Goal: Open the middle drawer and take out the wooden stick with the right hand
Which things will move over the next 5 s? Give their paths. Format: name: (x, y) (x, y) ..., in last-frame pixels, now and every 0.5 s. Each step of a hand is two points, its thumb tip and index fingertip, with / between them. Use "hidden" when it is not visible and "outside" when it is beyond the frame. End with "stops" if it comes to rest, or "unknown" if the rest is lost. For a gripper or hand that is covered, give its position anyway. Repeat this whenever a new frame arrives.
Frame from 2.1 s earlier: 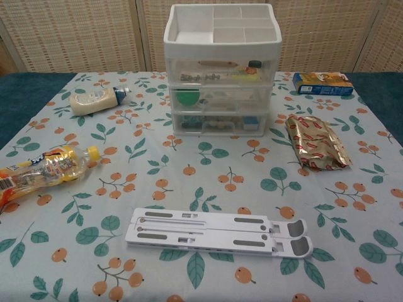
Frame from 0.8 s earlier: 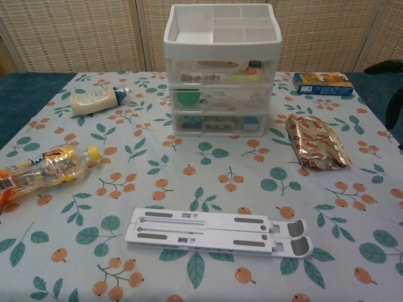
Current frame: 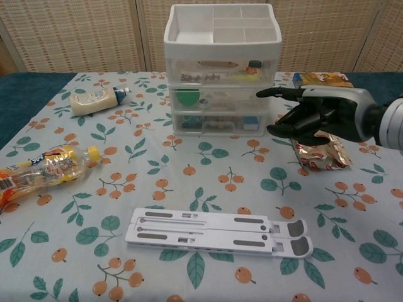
clear plastic drawer: (221, 65) (221, 65) (221, 65) (221, 65) (219, 65) (216, 69) (216, 75) (217, 79) stops
wooden stick: (218, 64) (218, 64) (218, 64) (217, 64) (215, 64) (216, 68) (215, 73) stops
five-fingered robot hand: (267, 128)/(256, 94) (230, 107)/(226, 79) (213, 105)/(213, 81) (203, 104)/(203, 81) (200, 105)/(199, 83) (201, 110)/(196, 89) (204, 119)/(196, 96) (219, 130)/(209, 102) (241, 135)/(222, 99) (268, 97)/(246, 61) (265, 104)/(244, 81)

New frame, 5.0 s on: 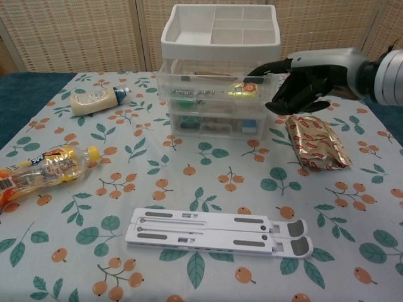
clear plastic drawer: (217, 79) (217, 86) (219, 94) stops
wooden stick: (215, 75) (215, 84) (217, 91) stops
five-fingered robot hand: (265, 104)/(244, 81) (268, 113)/(243, 98) (278, 124)/(249, 106) (286, 121)/(256, 95) (286, 100)/(253, 66) (273, 63)/(238, 40) (234, 70)/(211, 63) (230, 77)/(212, 79) (227, 83)/(211, 85) (220, 91)/(204, 93) (215, 94)/(200, 82)

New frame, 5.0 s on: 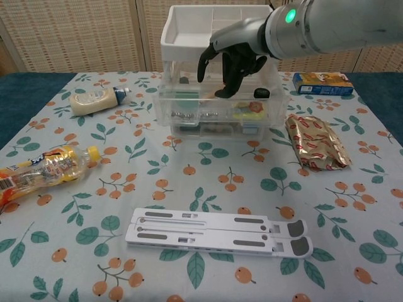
wooden stick: (215, 93) (215, 93) (215, 93) (217, 93) (219, 91) (220, 77) (244, 50) (319, 104) (321, 165) (293, 190) (283, 199)
five-fingered robot hand: (215, 94)/(200, 82) (218, 93)/(203, 81) (221, 97)/(208, 87) (220, 100)/(211, 93) (217, 97)/(214, 91) (214, 83)/(212, 77) (237, 55)/(234, 47) (311, 109)/(307, 101) (317, 171)/(312, 164) (293, 184)/(277, 168) (336, 158)/(307, 134)

